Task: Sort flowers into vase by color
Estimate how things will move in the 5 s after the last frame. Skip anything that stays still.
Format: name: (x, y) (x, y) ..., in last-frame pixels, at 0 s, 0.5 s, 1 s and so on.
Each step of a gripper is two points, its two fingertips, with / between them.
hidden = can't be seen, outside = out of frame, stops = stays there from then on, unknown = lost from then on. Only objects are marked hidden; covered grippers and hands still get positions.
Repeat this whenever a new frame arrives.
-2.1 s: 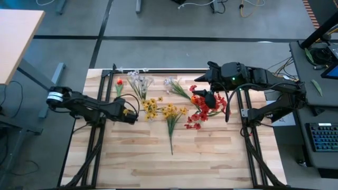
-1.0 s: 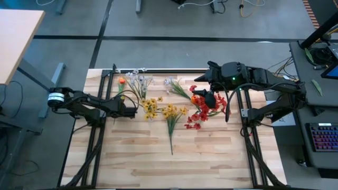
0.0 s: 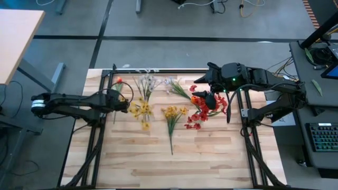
orange tulip: (117, 96) (117, 96) (117, 96) (117, 96) (118, 96) (114, 83) (114, 61) (133, 70) (150, 84) (161, 85) (171, 87)
robot's left gripper: (116, 101)/(117, 101) (115, 101)/(119, 102) (115, 100)/(117, 101) (116, 100)/(118, 101) (118, 101)/(118, 101) (115, 92)/(115, 92) (106, 71)/(106, 71) (130, 83)/(130, 83) (155, 95)/(155, 95) (166, 98)/(166, 98) (166, 97)/(166, 98)
robot's right gripper: (192, 94)/(193, 83) (192, 94)/(193, 83) (192, 94)/(193, 83) (192, 94)/(193, 83) (192, 94)/(193, 83) (192, 94)/(193, 83) (192, 94)/(193, 83) (182, 93)/(183, 82) (166, 94)/(165, 81) (166, 97)/(164, 85) (166, 94)/(166, 94)

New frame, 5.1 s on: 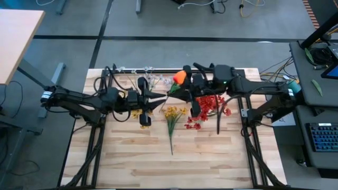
orange tulip: (173, 87) (208, 64) (218, 66) (219, 83) (218, 98) (217, 105) (220, 105) (220, 107) (220, 113) (221, 114) (223, 117)
robot's left gripper: (166, 96)/(166, 99) (163, 96)/(164, 106) (173, 113)/(173, 123) (178, 120)/(178, 129) (182, 124)/(182, 133) (187, 124)/(188, 135) (198, 128)/(200, 142) (196, 120)/(200, 132) (195, 116)/(199, 128) (198, 119)/(202, 132) (196, 123)/(201, 137)
robot's right gripper: (168, 94)/(168, 94) (201, 69)/(201, 69) (215, 72)/(215, 72) (216, 88)/(216, 88) (214, 103)/(214, 103) (213, 110)/(213, 110) (216, 108)/(216, 108) (215, 110)/(215, 110) (216, 116)/(216, 116) stops

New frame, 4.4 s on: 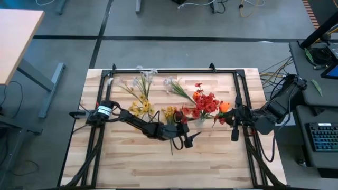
orange tulip: (221, 113) (223, 117) (225, 120) (227, 123) (227, 122) stops
robot's left gripper: (197, 119)/(201, 132) (198, 121)/(203, 135) (191, 134)/(198, 149) (190, 147)/(197, 159) (199, 139)/(207, 149) (203, 131)/(210, 142) (201, 125)/(208, 134) (193, 122)/(200, 131) (195, 122)/(202, 132) (193, 119)/(202, 130) (197, 116)/(206, 127)
robot's right gripper: (216, 116)/(216, 116) (216, 116)/(216, 116) (219, 124)/(219, 124) (222, 127)/(222, 127) (220, 122)/(221, 122) stops

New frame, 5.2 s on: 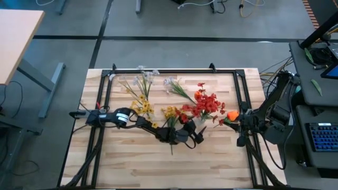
orange tulip: (227, 119) (227, 119) (229, 111) (226, 106) (222, 106) (219, 106) (219, 107) (219, 109) (218, 110) stops
robot's right gripper: (221, 122)/(221, 121) (221, 122)/(221, 121) (223, 113)/(223, 113) (219, 107)/(220, 107) (216, 106)/(216, 106) (213, 107)/(213, 106) (213, 107)/(213, 107) (214, 109)/(214, 109) (214, 110)/(214, 109) (213, 112)/(213, 112) (211, 110)/(211, 110)

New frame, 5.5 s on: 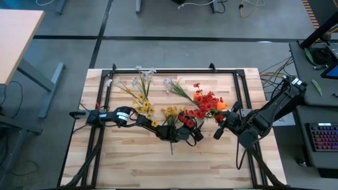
orange tulip: (214, 111) (211, 112) (209, 113) (206, 115) stops
robot's right gripper: (210, 110)/(210, 110) (208, 111)/(208, 111) (207, 112)/(207, 112) (205, 113)/(205, 113) (203, 114)/(203, 114) (203, 114)/(203, 114) (203, 115)/(203, 115) (203, 115)/(204, 114) (203, 118)/(206, 112) stops

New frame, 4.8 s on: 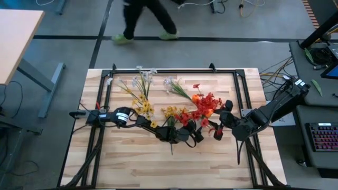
yellow flower bunch with green leaves: (172, 123) (172, 123) (172, 123) (172, 123) (172, 123) (172, 123) (176, 123) (179, 123) (183, 126) (183, 122) (186, 128)
red flower bunch: (202, 109) (203, 108) (204, 108) (204, 107) (204, 107) (204, 107) (204, 107) (204, 107) (207, 110) (208, 116) (209, 119)
robot's left gripper: (199, 115)/(205, 123) (198, 115)/(206, 124) (197, 116)/(205, 126) (189, 123)/(196, 133) (171, 133)/(179, 139) (167, 130)/(175, 134) (171, 132)/(175, 134) (172, 130)/(173, 130) (177, 136)/(177, 137) (173, 136)/(173, 136) (170, 132)/(170, 133)
robot's right gripper: (205, 119)/(208, 111) (206, 120)/(209, 112) (211, 121)/(212, 112) (218, 124)/(217, 116) (224, 132)/(221, 124) (225, 135)/(222, 128) (225, 136)/(221, 129) (230, 143)/(225, 136) (232, 145)/(227, 138) (228, 150)/(224, 143) (221, 146)/(218, 138)

